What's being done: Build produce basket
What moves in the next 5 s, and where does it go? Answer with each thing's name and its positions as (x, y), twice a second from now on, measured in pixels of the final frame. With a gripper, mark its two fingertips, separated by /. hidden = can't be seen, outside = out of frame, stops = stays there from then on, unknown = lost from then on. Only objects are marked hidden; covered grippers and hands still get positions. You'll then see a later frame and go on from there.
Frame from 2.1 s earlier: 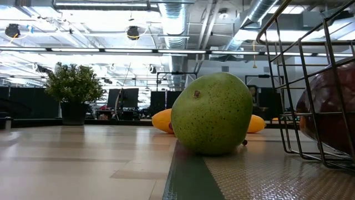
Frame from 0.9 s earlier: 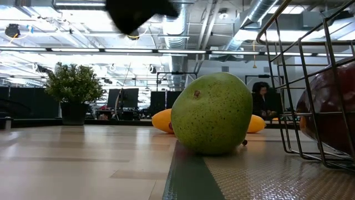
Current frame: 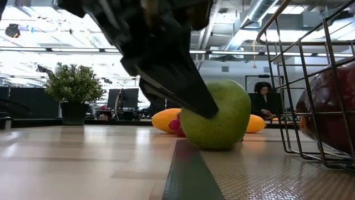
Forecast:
green mango: (215, 115) (216, 115) (230, 115) (265, 116) (256, 116) (253, 117) hidden hidden hidden hidden hidden
yellow mango: (176, 121) (173, 121) (172, 121) (172, 121) (172, 121) (172, 121) (172, 121) (170, 121) stops
robot's left gripper: (211, 116)/(211, 116) (216, 119)/(216, 119) (158, 83)/(158, 83) (137, 47)/(140, 38) (132, 49)/(131, 42) (133, 48)/(132, 42) (132, 49)/(132, 42) (130, 50)/(129, 44) (123, 48)/(121, 43) (125, 47)/(125, 42) (128, 48)/(130, 42)
robot's right gripper: outside outside outside (240, 45)/(258, 61) (258, 83)/(275, 92) (250, 96)/(265, 108) (251, 111)/(263, 120) (249, 110)/(257, 117) outside/(239, 27) outside outside

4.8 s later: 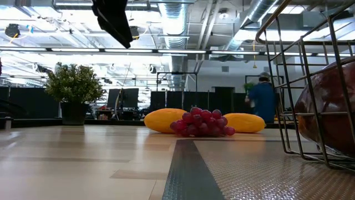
robot's left gripper: (128, 47)/(130, 42) (127, 48)/(129, 43) (119, 50)/(119, 42) (110, 51)/(109, 41) (111, 50)/(110, 41) (107, 51)/(107, 43) (106, 52)/(105, 44) (111, 50)/(111, 44) (120, 47)/(122, 39) (120, 47)/(124, 39) (111, 42)/(113, 31)
robot's right gripper: outside outside outside/(265, 14) (237, 78)/(242, 78) (241, 117)/(247, 114) (245, 134)/(250, 131) (245, 79)/(251, 84) outside outside outside outside/(270, 15)

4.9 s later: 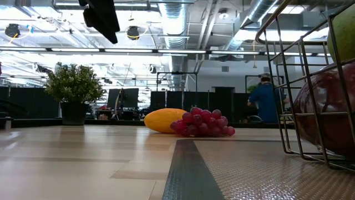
yellow mango: (169, 121) (169, 121) (171, 120) (174, 120) (187, 61) hidden hidden hidden hidden hidden hidden
bunch of red grapes: (202, 123) (202, 123) (202, 123) (203, 123) (203, 123) (203, 123) (203, 123) (203, 123) (203, 123) (204, 123) (206, 115)
robot's left gripper: (115, 43)/(117, 33) (98, 38)/(99, 27) (91, 36)/(92, 25) (91, 36)/(92, 25) (92, 36)/(93, 25) (94, 35)/(95, 25) (99, 34)/(102, 24) (101, 34)/(105, 24) (96, 36)/(100, 27) (89, 38)/(92, 31) (88, 38)/(92, 32)
robot's right gripper: outside/(312, 1) (196, 52)/(201, 66) (162, 102)/(171, 104) (172, 135)/(179, 132) (173, 80)/(179, 85) outside outside outside outside/(260, 9) (202, 79)/(197, 84) (211, 136)/(201, 132)

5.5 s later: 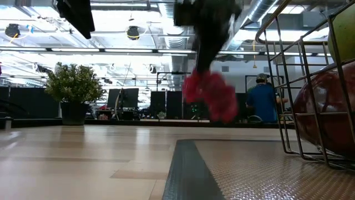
robot's left gripper: (89, 38)/(92, 32) (91, 38)/(95, 32) (96, 36)/(100, 29) (99, 35)/(104, 27) (111, 3)/outside outside outside (75, 20)/outside (79, 45)/(71, 25) (85, 53)/(71, 31) (90, 56)/(80, 36)
robot's right gripper: (200, 79)/(200, 80) outside outside outside outside outside outside outside (288, 14)/(277, 37) (279, 38)/(274, 58) (279, 41)/(274, 60)

